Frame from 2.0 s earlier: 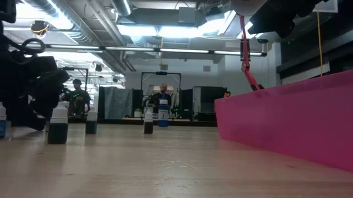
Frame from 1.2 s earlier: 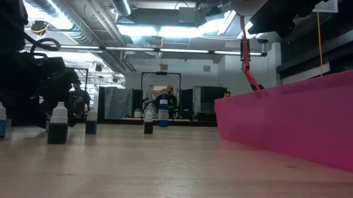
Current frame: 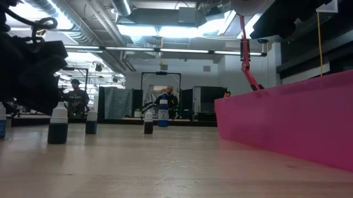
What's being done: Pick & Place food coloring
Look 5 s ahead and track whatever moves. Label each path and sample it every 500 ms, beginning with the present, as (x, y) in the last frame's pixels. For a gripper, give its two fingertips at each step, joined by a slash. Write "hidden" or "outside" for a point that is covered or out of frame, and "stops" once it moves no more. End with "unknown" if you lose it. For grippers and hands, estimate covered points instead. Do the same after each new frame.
small white-capped food coloring bottle: (53, 111) (52, 110) (54, 99) hidden hidden hidden hidden hidden hidden hidden hidden
robot's left gripper: (66, 118)/(69, 117) (61, 119)/(64, 118) (64, 106)/(68, 104) (99, 55)/(101, 51) (131, 16)/(132, 12) outside outside outside outside outside outside
robot's right gripper: (255, 26)/(253, 34) (251, 23)/(250, 32) (246, 27)/(246, 35) outside/(230, 5) outside outside outside outside outside outside outside

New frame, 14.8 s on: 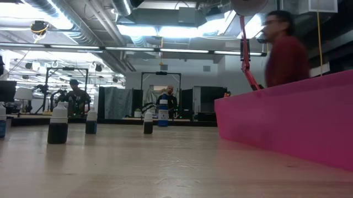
small white-capped food coloring bottle: hidden hidden hidden (260, 30) (293, 43) (305, 74) hidden hidden hidden hidden hidden
robot's left gripper: outside outside (148, 5)/outside (147, 3)/outside outside outside outside outside outside (116, 11)/(123, 1) (97, 27)/(102, 18)
robot's right gripper: outside outside outside (258, 18)/(258, 19) (316, 33)/(310, 37) (310, 60)/(303, 63) (284, 98)/(278, 99) (284, 120)/(273, 119) (298, 118)/(280, 118) (280, 51)/(268, 62) outside

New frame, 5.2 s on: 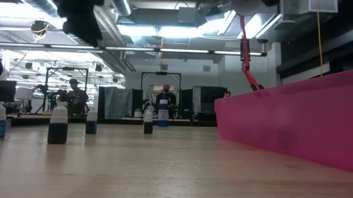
robot's left gripper: (99, 47)/(102, 40) (92, 90)/(88, 85) (77, 109)/(64, 107) (79, 121)/(61, 123) (88, 118)/(69, 120) (94, 115)/(77, 116) (95, 125)/(79, 125) (95, 131)/(79, 131) (106, 134)/(93, 134) (102, 135)/(94, 136) (97, 139)/(86, 138)

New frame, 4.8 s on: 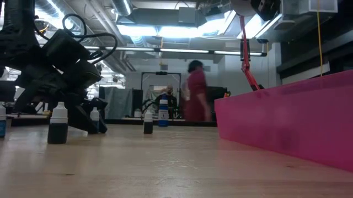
small blue food coloring bottle: (94, 121) (94, 121) (94, 121) (97, 121) (117, 102) (140, 75) hidden hidden hidden hidden hidden
robot's left gripper: (102, 136)/(93, 136) (95, 140)/(85, 139) (94, 141)/(86, 140) (93, 141)/(87, 140) (127, 116)/(126, 114) (162, 56)/(162, 52) outside outside outside (171, 8)/(171, 3) (171, 3)/outside

